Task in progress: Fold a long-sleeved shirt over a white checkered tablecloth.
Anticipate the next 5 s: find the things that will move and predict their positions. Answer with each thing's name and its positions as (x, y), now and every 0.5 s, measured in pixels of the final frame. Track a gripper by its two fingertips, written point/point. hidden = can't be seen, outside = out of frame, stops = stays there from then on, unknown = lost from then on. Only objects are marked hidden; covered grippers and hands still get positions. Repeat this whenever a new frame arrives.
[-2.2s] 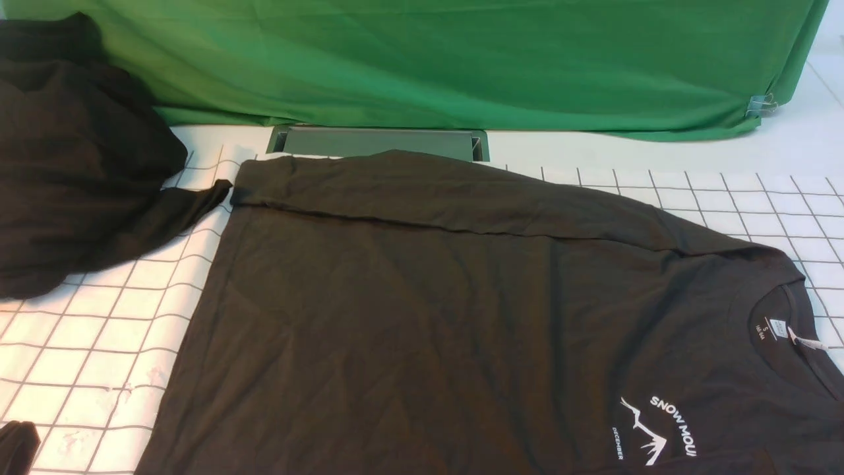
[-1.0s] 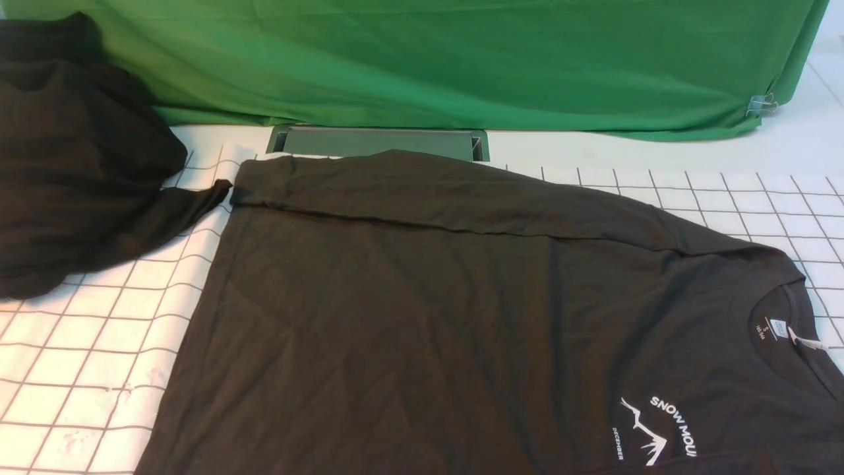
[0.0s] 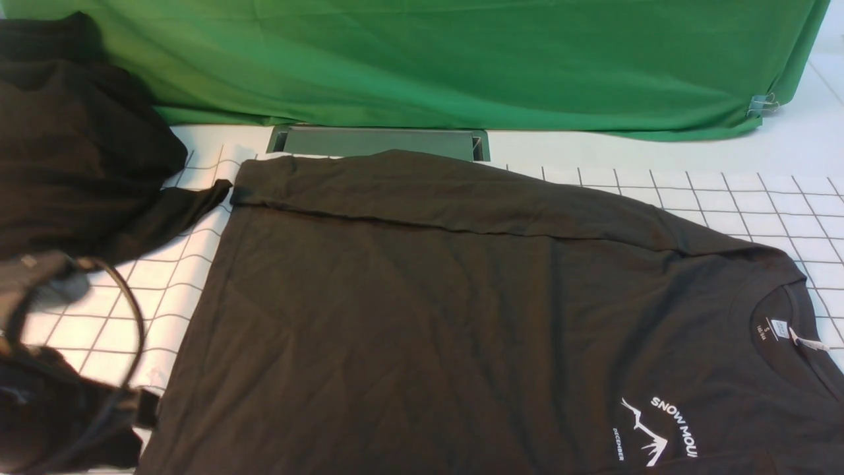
robot's left gripper: (127, 448)/(128, 447) outside outside outside (211, 278)/(213, 279) (216, 242)/(218, 242) (225, 256)/(227, 257) (226, 256)/(227, 257) (221, 272)/(223, 272) (226, 270)/(229, 271) (171, 247)/(226, 259)
robot's right gripper: outside (836, 386)/(837, 386) (732, 384)/(734, 383) (730, 377)/(732, 377) (727, 371)/(730, 370) outside/(721, 473) outside outside outside outside outside

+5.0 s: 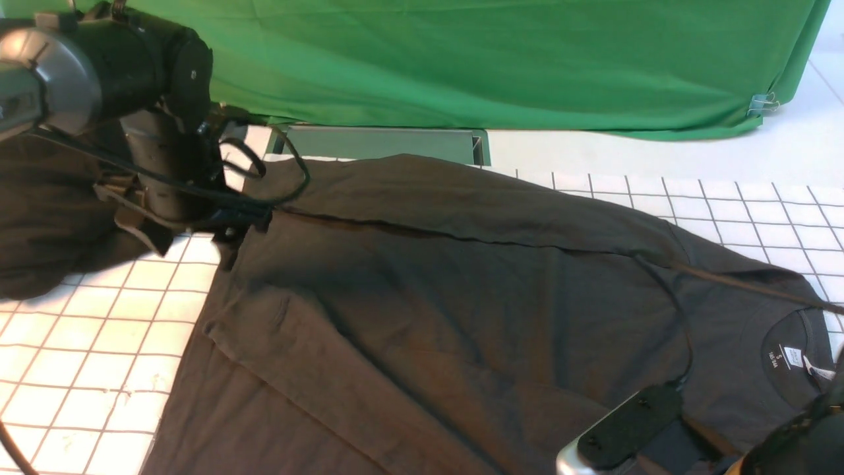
robot's left gripper: (171, 247)/(226, 259) (228, 174)/(277, 174) (246, 178)/(287, 180) (262, 141)/(263, 142) (268, 118)/(270, 119) (208, 198)/(211, 198) (193, 236)/(195, 235) (178, 336)/(202, 334) (153, 359)/(213, 353) (176, 359)/(188, 358) (184, 352)/(186, 351)
robot's right gripper: outside outside outside outside (710, 453)/(758, 427) (768, 311)/(808, 304) (718, 345)/(752, 337) (713, 340)/(747, 332) (668, 243)/(700, 236) (554, 226)/(587, 218) (568, 228)/(572, 227)

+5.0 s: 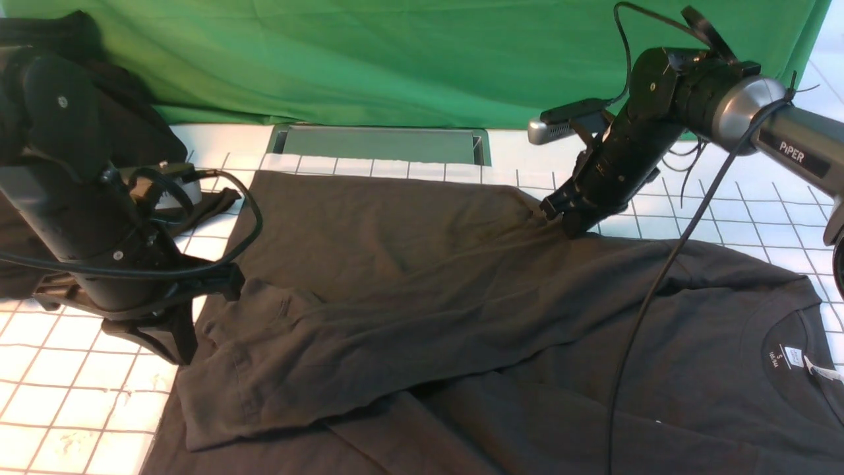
black long-sleeved shirt: (485, 346) (487, 343) (487, 343) (487, 343) (487, 343) (485, 344) (486, 347) (487, 350) (501, 321) (502, 286) (501, 278)
robot's left gripper: (184, 352)/(186, 351) (185, 350)/(187, 350) (141, 389)/(143, 389) outside outside outside outside outside (138, 253)/(140, 253) (239, 162)/(240, 161) (242, 159)/(250, 158)
robot's right gripper: (568, 228)/(572, 227) (574, 188)/(583, 185) (623, 163)/(629, 161) (669, 283)/(671, 282) (622, 329)/(625, 327) (612, 469)/(618, 461) outside outside (693, 341)/(696, 337) (645, 194)/(648, 192) (602, 205)/(617, 196)

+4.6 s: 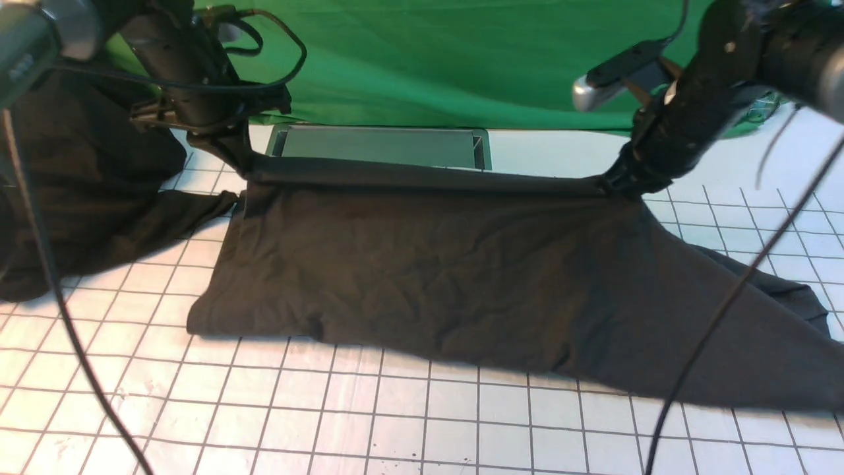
robot's left gripper: (241, 162)/(242, 162) (230, 154)/(245, 153) (246, 115)/(265, 113) (307, 259)/(308, 259) (293, 280)/(293, 280) (292, 280)/(293, 280) (267, 269)/(268, 269) (222, 176)/(233, 176) (262, 210)/(293, 209) (282, 206)/(283, 207) (227, 191)/(227, 191)
robot's right gripper: (632, 191)/(635, 189) (600, 203)/(620, 192) (698, 175)/(707, 171) (748, 264)/(785, 261) (737, 301)/(740, 301) (779, 248)/(780, 248) (758, 230)/(799, 225) (753, 176)/(795, 171) (745, 175)/(786, 170) stops

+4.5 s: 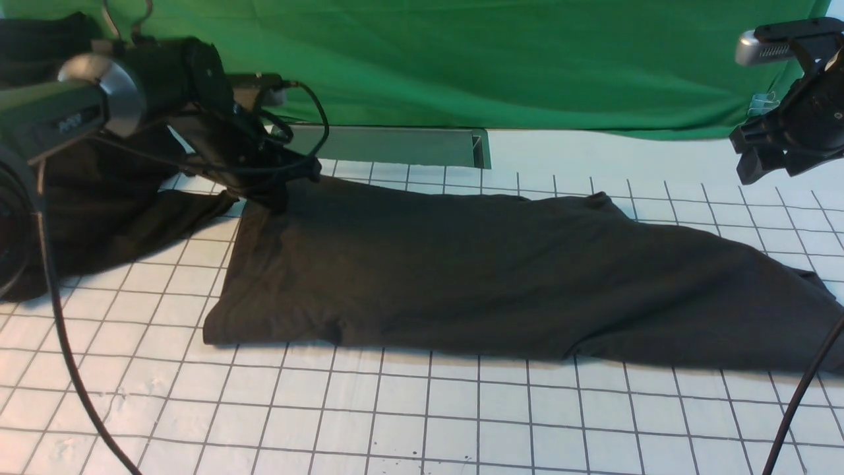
black long-sleeved shirt: (501, 278) (499, 278) (496, 277) (494, 277) (491, 276) (489, 276) (486, 275) (484, 275) (481, 274) stops
robot's left gripper: (281, 203)/(282, 203) (224, 191)/(225, 191) (190, 191)/(220, 196) (244, 201)/(248, 202) (267, 293)/(267, 293) (268, 307)/(268, 307) (262, 262)/(262, 262) (262, 260)/(262, 260) (197, 168)/(207, 167) (221, 221)/(257, 216) (216, 196)/(217, 196)
robot's right gripper: (745, 175)/(786, 170) (745, 175)/(787, 170) (761, 219)/(802, 216) (785, 283)/(828, 286) (781, 281)/(785, 281) (798, 246)/(808, 247) (826, 204)/outside (776, 204)/(778, 204) (760, 202)/(760, 202) (753, 202)/(755, 202) (748, 202)/(751, 202)

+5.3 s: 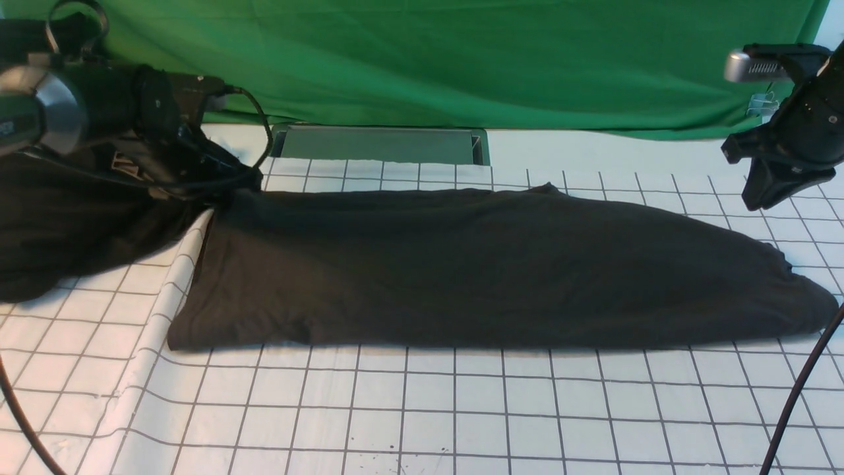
black long-sleeved shirt: (475, 273) (475, 273) (475, 273) (494, 281) (515, 288) (521, 289) (526, 286) (527, 279) (456, 286) (442, 289) (440, 293)
robot's left gripper: (202, 197)/(229, 200) (217, 148)/(228, 149) (244, 312)/(244, 312) (263, 318)/(263, 318) (262, 297)/(262, 297) (258, 298)/(258, 298) (237, 297)/(237, 297) (152, 241)/(152, 241) (137, 242)/(138, 242) (139, 242)/(140, 242) (183, 243)/(183, 243)
robot's right gripper: (749, 202)/(761, 202) (802, 263)/outside (790, 312)/(820, 316) outside outside (818, 324)/outside outside (752, 154)/(758, 154) (415, 204)/(420, 202) (277, 312)/(302, 304) (407, 127)/(419, 121)

